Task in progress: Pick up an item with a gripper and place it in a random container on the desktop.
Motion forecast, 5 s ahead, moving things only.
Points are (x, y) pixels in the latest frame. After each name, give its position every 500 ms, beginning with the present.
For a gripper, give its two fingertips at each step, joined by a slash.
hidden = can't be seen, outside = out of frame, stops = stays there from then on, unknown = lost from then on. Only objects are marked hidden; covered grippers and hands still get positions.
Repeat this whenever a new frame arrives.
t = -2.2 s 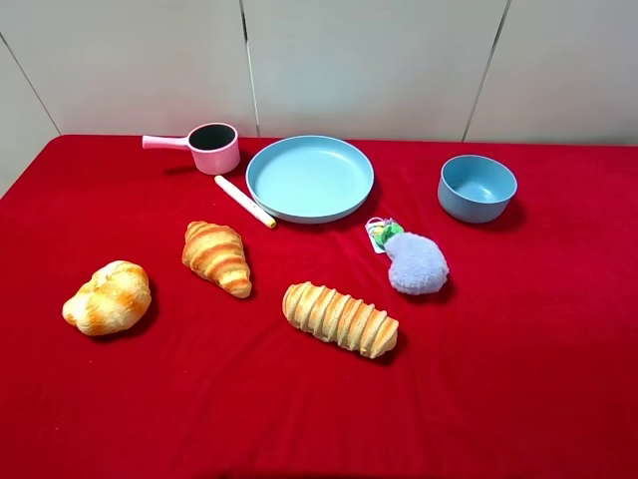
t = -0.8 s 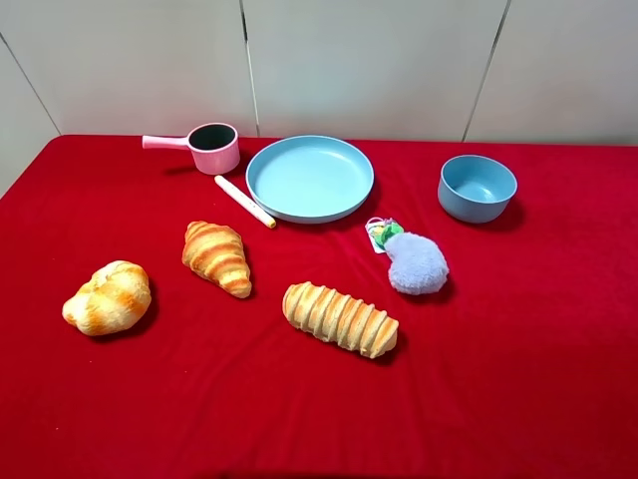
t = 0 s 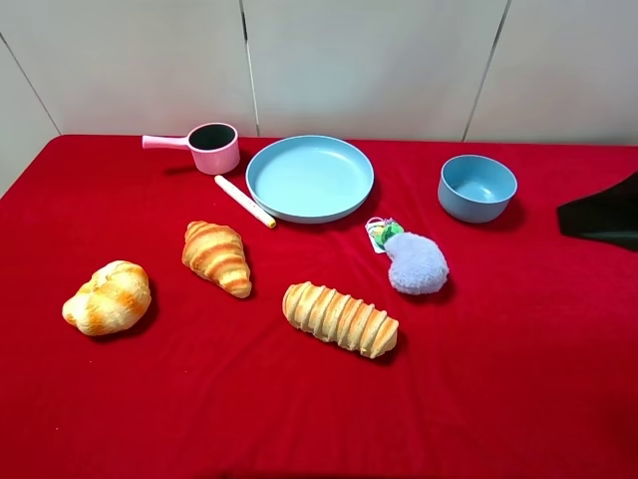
long ridged bread roll: (340, 319) (340, 319) (340, 319) (340, 319) (340, 319) (340, 319) (340, 319) (341, 320) (340, 319) (332, 302) (331, 267)
black robot gripper: (558, 222)/(598, 205) (476, 243)/(515, 212) (382, 258)/(420, 215) (347, 289)/(385, 239) (318, 318)/(357, 263) (313, 340)/(352, 284) (314, 345)/(352, 290) (323, 336)/(344, 301) (329, 327)/(338, 308) (321, 310)/(330, 291) (319, 270)/(330, 255)

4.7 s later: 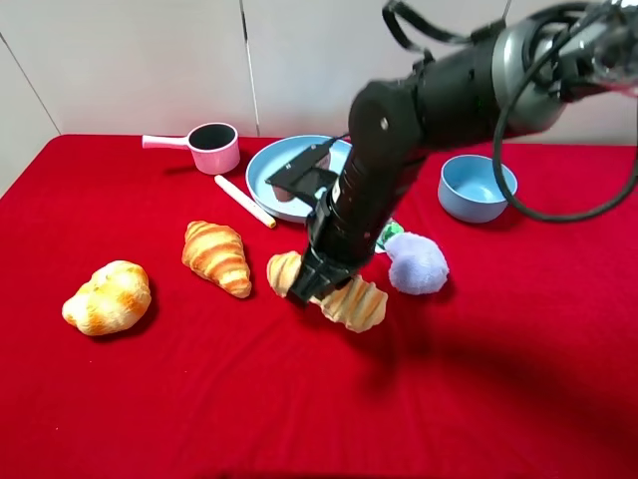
long ridged bread roll: (327, 291) (334, 247) (340, 193) (332, 164) (325, 135) (311, 143) (307, 156) (308, 165) (309, 168) stops
black robot gripper: (315, 298)/(325, 280) (322, 248)/(334, 234) (321, 187)/(337, 178) (316, 158)/(331, 150) (311, 129)/(325, 122) (299, 136)/(313, 130) (296, 148)/(310, 143) (297, 157)/(311, 152) (285, 164)/(325, 153) (278, 167)/(333, 153) (287, 162)/(346, 145)

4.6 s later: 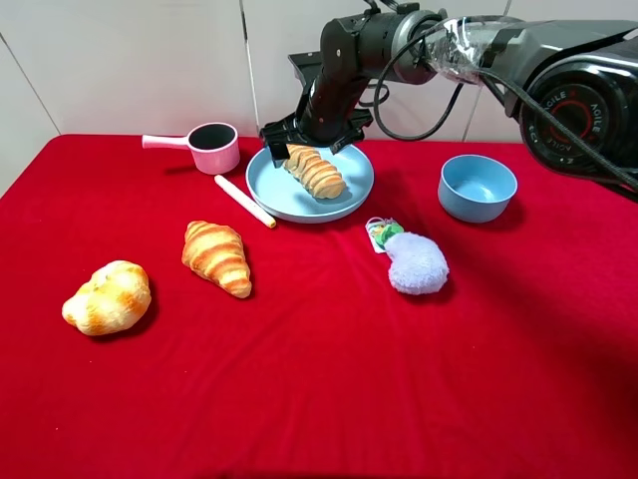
black robot gripper: (277, 168)/(334, 154) (291, 160)/(350, 142) (304, 152)/(367, 130) (304, 133)/(371, 114) (356, 162)/(426, 135) (411, 193)/(483, 157) (495, 248)/(570, 205) outside outside outside outside

